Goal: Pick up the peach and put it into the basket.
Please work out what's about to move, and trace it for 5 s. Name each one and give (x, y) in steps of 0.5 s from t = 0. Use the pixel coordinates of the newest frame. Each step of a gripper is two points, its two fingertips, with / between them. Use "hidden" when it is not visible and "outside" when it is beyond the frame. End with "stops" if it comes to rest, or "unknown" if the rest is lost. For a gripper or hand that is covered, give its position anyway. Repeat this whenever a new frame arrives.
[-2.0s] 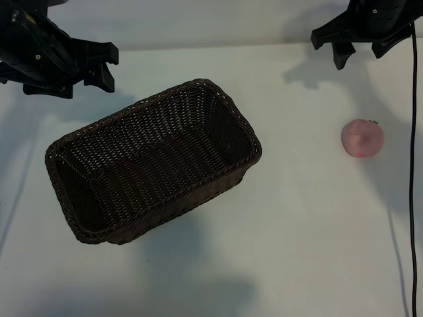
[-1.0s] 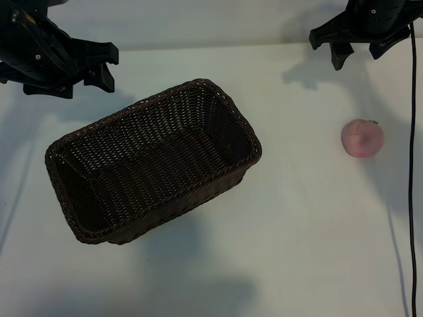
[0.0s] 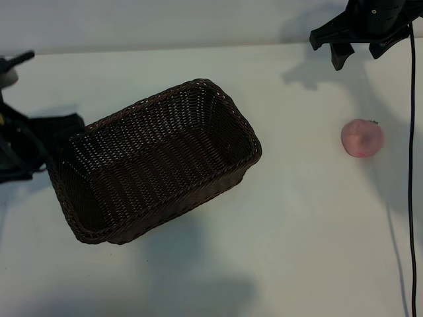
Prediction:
dark brown wicker basket: (153, 161) (153, 161) (154, 162) (163, 167) (173, 171) (179, 164) (182, 137) (186, 111) (193, 110) (201, 115) (210, 121)
robot's left gripper: (35, 170)/(72, 156) (43, 190)/(77, 173) (75, 203)/(105, 187) (83, 202)/(105, 191) (86, 200)/(105, 189) (103, 180)/(120, 170) (93, 140)/(109, 132) (103, 101)/(117, 92) (130, 104)/(143, 96) (138, 124)/(150, 116) (143, 120)/(155, 111)

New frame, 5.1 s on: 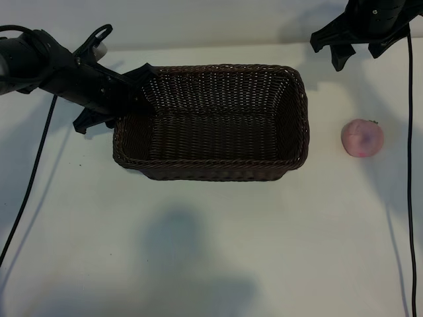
pink peach: (362, 138) (362, 138) (362, 138) (362, 138) (362, 138) (362, 138) (362, 138) (361, 139) (361, 122) (362, 93) (364, 64)
robot's left gripper: (143, 120)/(155, 111) (142, 119)/(154, 110) (137, 122)/(162, 104) (106, 89)/(136, 75) (66, 80)/(100, 71) (62, 84)/(97, 77) (62, 83)/(96, 77) (58, 83)/(93, 77) stops
robot's right gripper: (338, 67)/(370, 56) (338, 67)/(370, 56) (338, 67)/(370, 56) (338, 67)/(370, 56) (338, 67)/(370, 56) (332, 68)/(363, 59) (352, 89)/(384, 82) (354, 130)/(385, 124) (362, 135)/(366, 134) (373, 97)/(375, 97) (364, 57)/(367, 57)

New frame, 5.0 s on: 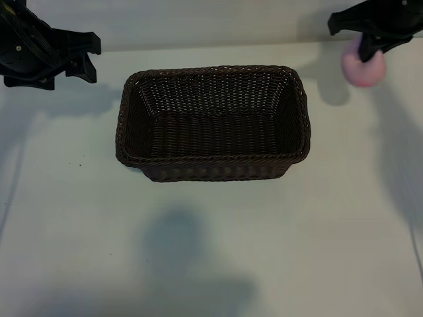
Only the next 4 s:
pink peach: (364, 64) (310, 77) (256, 89) (244, 122) (246, 132) stops
robot's right gripper: (364, 57)/(367, 57) (282, 77)/(284, 76) (241, 76)/(244, 75) (241, 123)/(243, 122) (229, 118)/(254, 108) (240, 91)/(268, 76) (280, 49)/(311, 37) (300, 68)/(332, 56) (305, 66)/(336, 55)

